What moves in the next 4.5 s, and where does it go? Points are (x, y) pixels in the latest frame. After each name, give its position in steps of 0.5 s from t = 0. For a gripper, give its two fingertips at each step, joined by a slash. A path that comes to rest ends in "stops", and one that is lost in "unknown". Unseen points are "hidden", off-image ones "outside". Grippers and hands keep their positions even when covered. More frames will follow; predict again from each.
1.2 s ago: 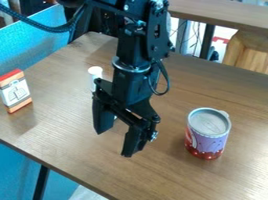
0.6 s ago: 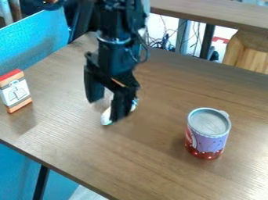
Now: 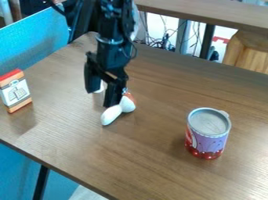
toy mushroom with red-brown cap: (120, 109) (120, 109) (120, 110) (126, 106) (152, 151) (151, 163) (151, 171) stops
black robot gripper: (93, 91)/(110, 106) (98, 107)/(114, 119) (101, 117)/(114, 125) (106, 114)/(117, 122) (130, 162)/(142, 171) (129, 176)/(144, 187) (121, 169)/(137, 181) (100, 129)/(117, 141) (79, 89)/(98, 100) (63, 57)/(82, 68)

